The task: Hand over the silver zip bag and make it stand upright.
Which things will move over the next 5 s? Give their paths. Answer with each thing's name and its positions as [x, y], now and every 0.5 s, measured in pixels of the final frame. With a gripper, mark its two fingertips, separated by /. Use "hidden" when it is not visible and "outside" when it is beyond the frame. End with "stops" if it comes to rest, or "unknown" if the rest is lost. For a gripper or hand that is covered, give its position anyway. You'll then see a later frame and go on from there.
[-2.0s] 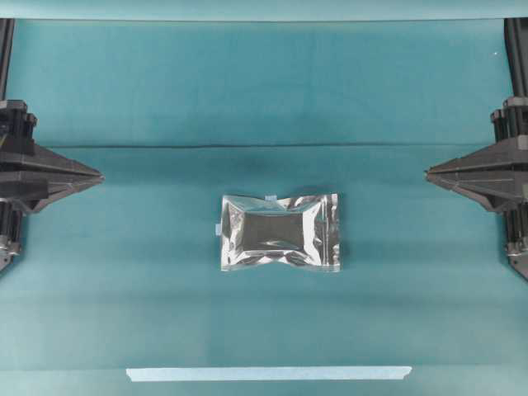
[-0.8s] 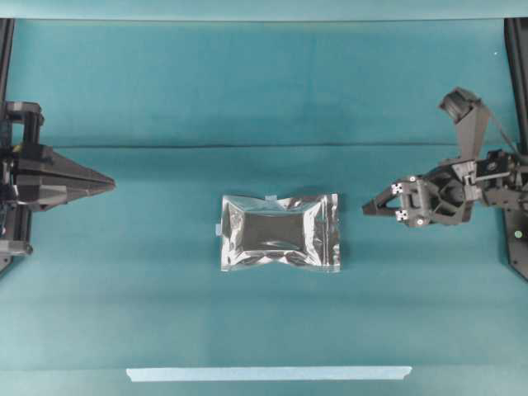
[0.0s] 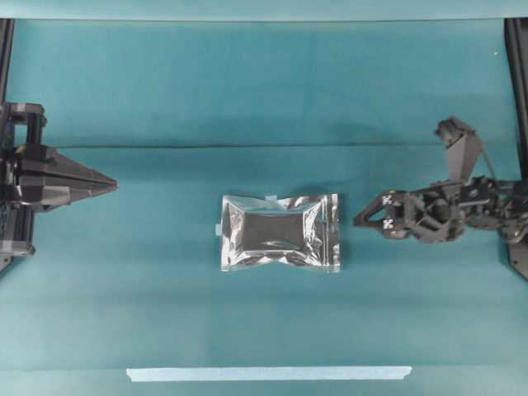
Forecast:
silver zip bag: [280, 233] [280, 233] [280, 233] [279, 232] [278, 230] [286, 230] [296, 227] [291, 219] [275, 209] [271, 218] [269, 221]
robot's right gripper: [353, 218]/[383, 223] [320, 223]/[351, 229] [298, 226]/[329, 231] [311, 229]/[329, 233] [316, 223]/[319, 224] [309, 211]/[312, 210] [300, 213]/[303, 209] [290, 206]/[290, 201] [275, 191]/[274, 186] [272, 200]/[271, 195] [272, 203]/[271, 198]

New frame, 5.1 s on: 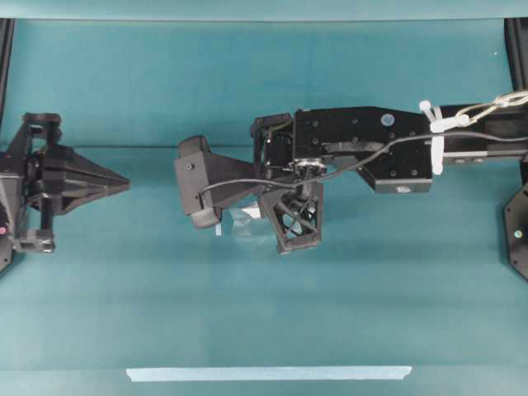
silver zip bag: [269, 221] [267, 220] [267, 219] [267, 217] [267, 217] [267, 217] [268, 217] [269, 216] [272, 212] stops
robot's left gripper: [129, 180]/[129, 180] [148, 166]/[148, 205] [198, 178]/[201, 230] [234, 187]/[239, 237] [260, 193]/[266, 241] [276, 200]/[281, 237] [275, 215]/[277, 230] stops
robot's right gripper: [271, 203]/[270, 198] [270, 203]/[268, 198] [272, 203]/[271, 198] [268, 202]/[267, 197] [268, 203]/[267, 197] [269, 203]/[267, 198] [270, 203]/[269, 197] [271, 204]/[269, 198] [282, 231]/[269, 177] [272, 228]/[264, 170] [280, 222]/[276, 161]

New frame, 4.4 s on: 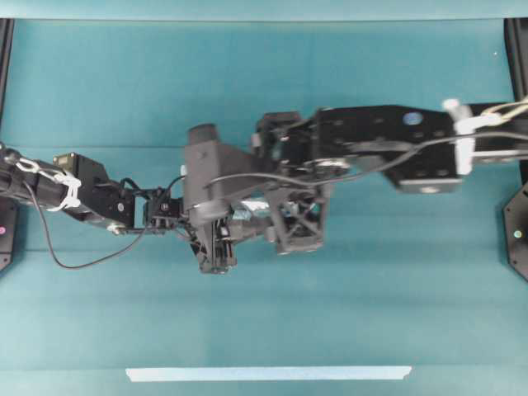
robot's right gripper: [269, 228]/[261, 171] [278, 222]/[272, 161] [302, 221]/[300, 159] [326, 221]/[325, 159] stops

